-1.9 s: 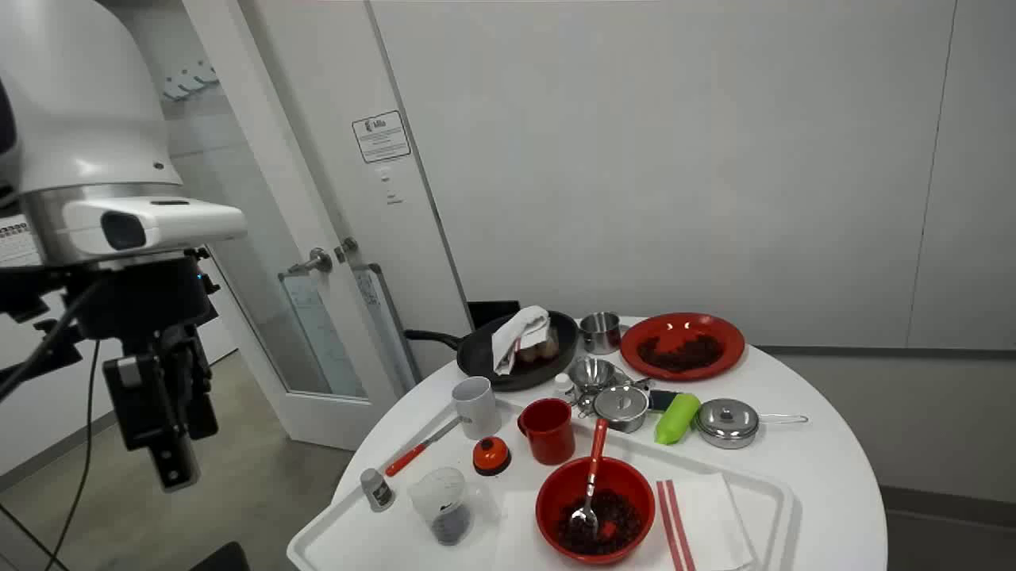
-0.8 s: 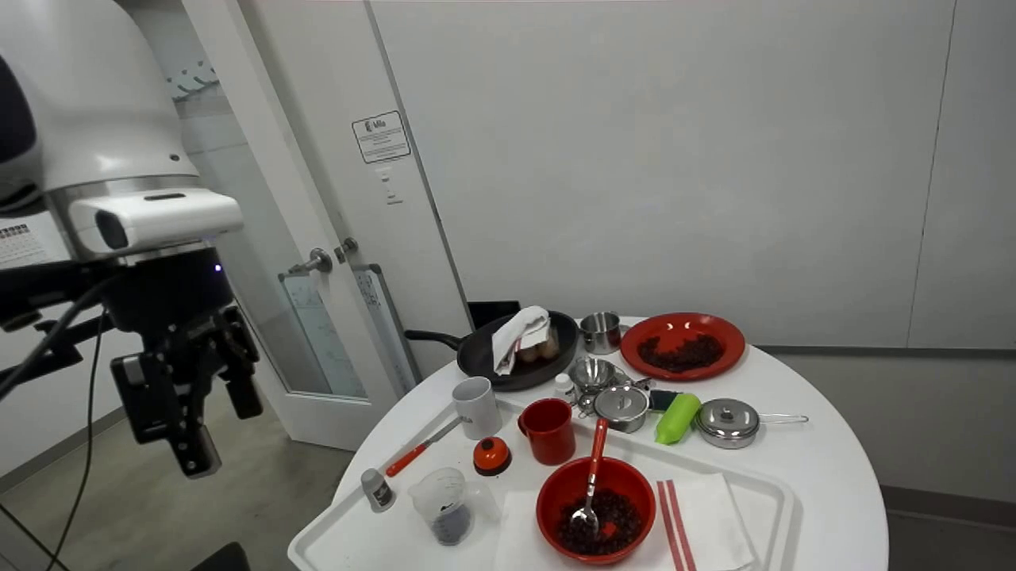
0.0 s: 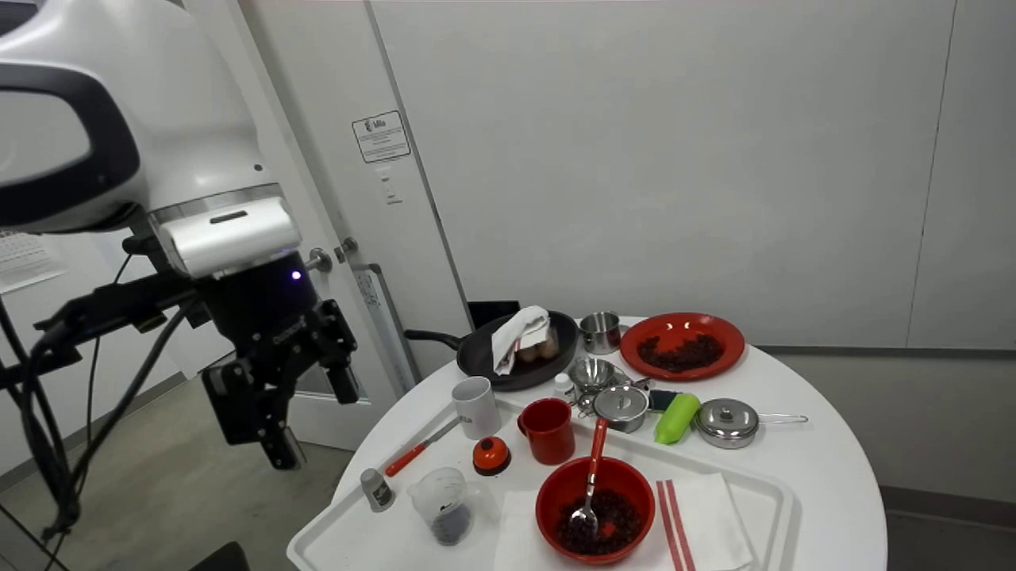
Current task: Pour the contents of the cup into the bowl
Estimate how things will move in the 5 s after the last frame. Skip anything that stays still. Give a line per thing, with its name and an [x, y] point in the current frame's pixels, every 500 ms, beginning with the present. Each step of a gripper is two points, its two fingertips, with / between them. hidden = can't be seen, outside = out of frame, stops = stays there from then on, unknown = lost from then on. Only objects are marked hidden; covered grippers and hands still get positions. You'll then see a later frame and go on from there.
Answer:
gripper: [302, 465]/[354, 405] [370, 454]/[399, 399] [408, 452]/[426, 403] [437, 463]/[448, 415] [465, 470]/[471, 423] [483, 495]/[486, 445] [490, 513]/[492, 464] [476, 525]/[480, 477] [473, 525]/[476, 494] [475, 513]/[476, 509] [476, 514]/[477, 510]

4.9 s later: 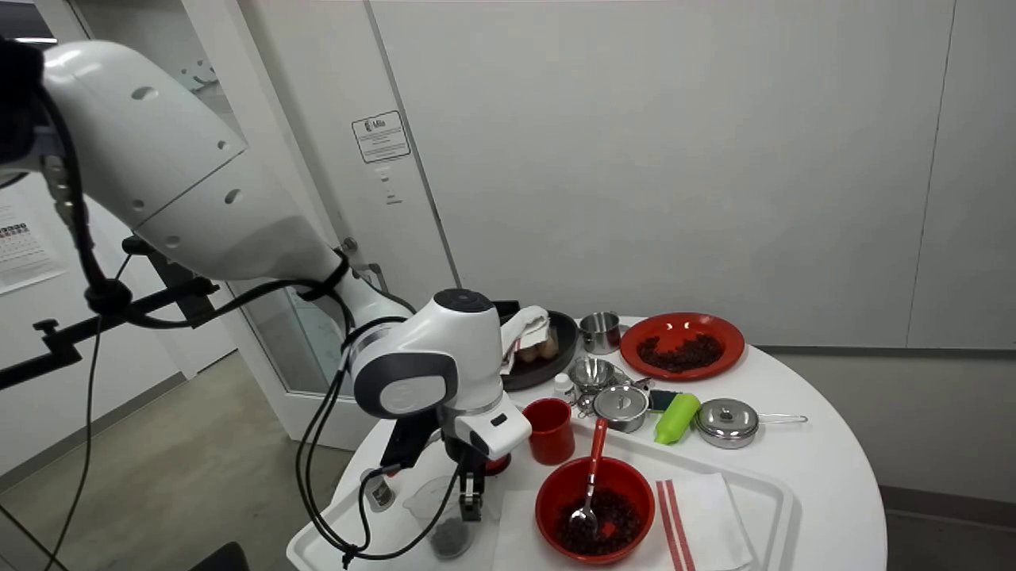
clear plastic measuring cup: [443, 515] [444, 510] [448, 509] [454, 502] [454, 506] [454, 505] [454, 503] [471, 478] [486, 452] [508, 439] [554, 439]
gripper: [476, 514]/[477, 510] [476, 522]/[478, 500] [479, 517]/[480, 504] [482, 511]/[483, 501] [483, 523]/[485, 484] [486, 509]/[486, 488] [486, 501]/[486, 486] [506, 474]/[506, 459] [518, 434]/[517, 419] [535, 417]/[534, 403] [573, 408]/[573, 396]

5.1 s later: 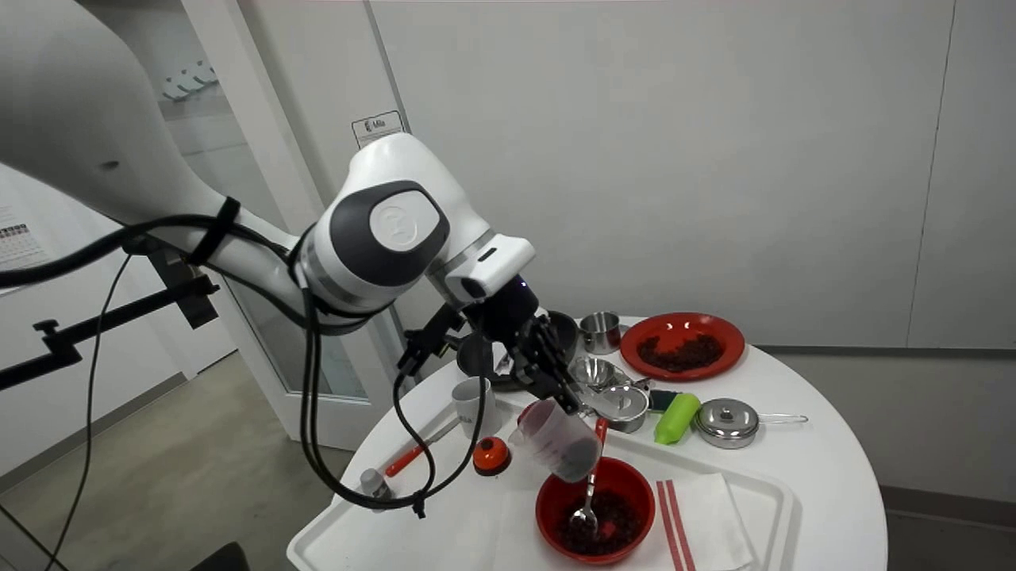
clear plastic measuring cup: [560, 439] [605, 448] [604, 443] [599, 437] [599, 435] [604, 428] [610, 411] [615, 399] [616, 397] [605, 432] [587, 474]
gripper: [578, 410]/[579, 397] [616, 413]/[620, 400] [605, 412]/[610, 400] [582, 396]/[588, 386] [575, 392]/[581, 382] [574, 393]/[581, 382] [577, 373]/[583, 362] [580, 361]/[586, 350] [579, 359]/[585, 349] [576, 395]/[582, 384] [570, 439]/[578, 427]

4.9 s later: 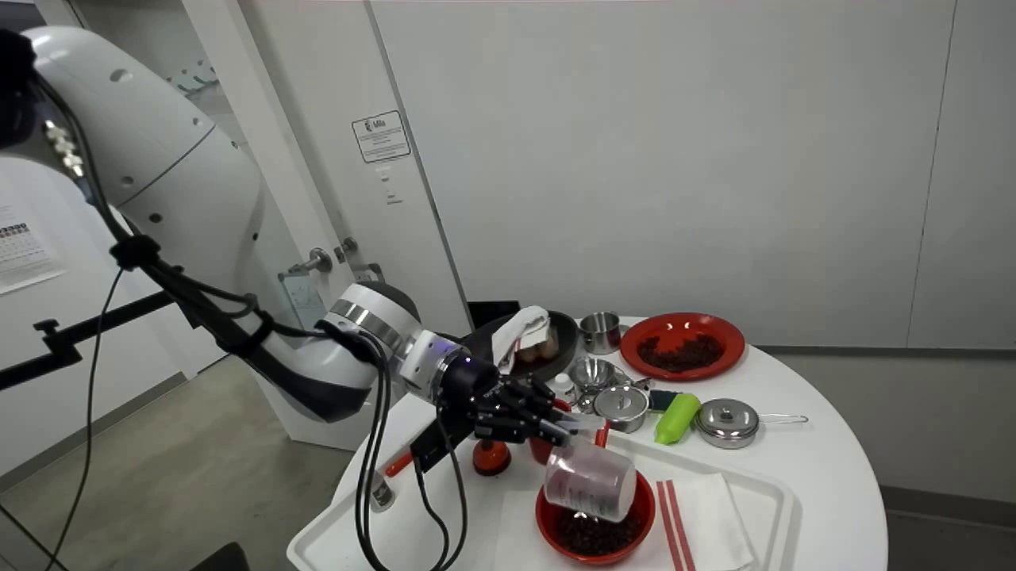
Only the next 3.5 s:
clear plastic measuring cup: [591, 477] [562, 449] [510, 455] [457, 464] [403, 473] [401, 489] [397, 506] [400, 524]
gripper: [571, 436]/[578, 424] [558, 419]/[564, 406] [523, 414]/[528, 402] [472, 446]/[476, 434] [437, 454]/[437, 443] [446, 475]/[446, 461] [436, 492]/[437, 478] [438, 510]/[438, 495]

